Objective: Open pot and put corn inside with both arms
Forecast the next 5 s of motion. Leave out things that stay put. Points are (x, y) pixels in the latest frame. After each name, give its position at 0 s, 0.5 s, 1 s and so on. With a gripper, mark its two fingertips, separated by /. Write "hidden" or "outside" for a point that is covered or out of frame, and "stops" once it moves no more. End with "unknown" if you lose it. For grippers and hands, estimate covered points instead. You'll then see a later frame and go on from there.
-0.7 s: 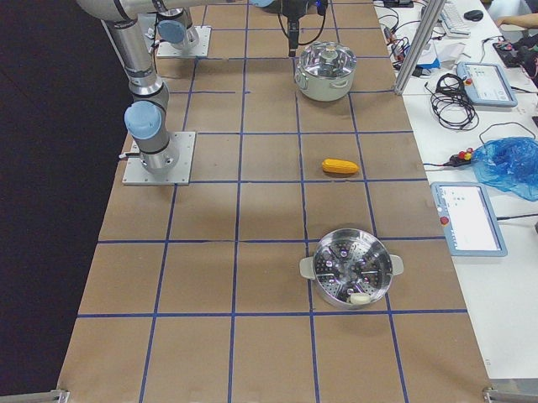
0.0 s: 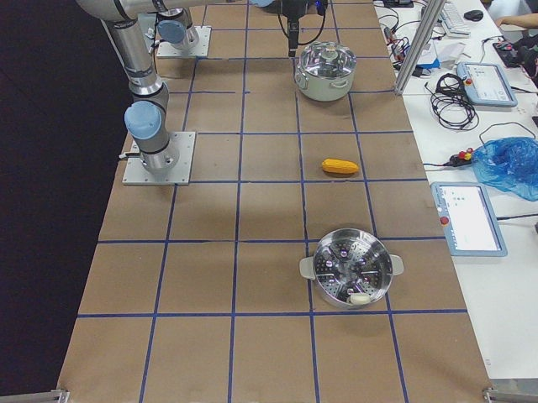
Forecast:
yellow corn cob: (340, 166) (340, 166) (340, 166) (340, 166) (340, 166) (340, 166) (340, 166) (340, 166) (340, 166) (343, 134) (346, 102)
glass pot lid: (327, 57) (327, 57) (327, 57) (327, 57) (327, 57) (327, 57) (328, 53) (330, 47) (331, 42) hidden hidden
left gripper: (292, 57)/(292, 50) (292, 57)/(292, 50) (292, 57)/(292, 50) (294, 62)/(294, 55) (312, 98)/(313, 90) (330, 134)/(332, 125) (334, 149)/(335, 140) (335, 161)/(335, 151) (335, 172)/(335, 163) (340, 140)/(339, 131) (344, 107)/(342, 100)
right gripper: outside outside outside outside outside (331, 44)/(330, 36) (332, 43)/(331, 36) (332, 41)/(332, 36) (333, 40)/(333, 35) (329, 35)/(329, 30) (326, 30)/(326, 25)

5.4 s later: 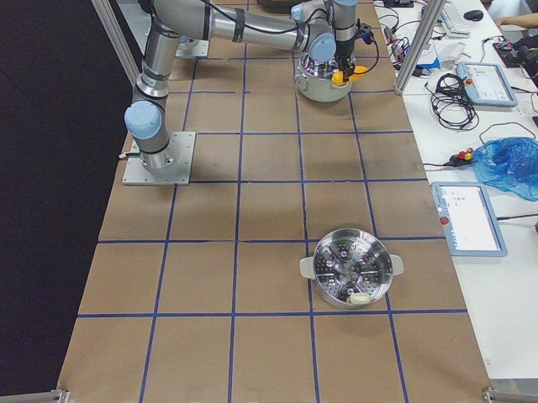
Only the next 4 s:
yellow corn cob: (349, 75) (339, 67) (330, 63) (328, 68) stops
left gripper: (347, 80)/(345, 73) (336, 72)/(334, 65) (328, 68)/(326, 61) (326, 72)/(324, 65) (329, 64)/(327, 57) (330, 58)/(327, 50) (314, 62)/(312, 53) (303, 64)/(302, 55) (300, 64)/(300, 55)

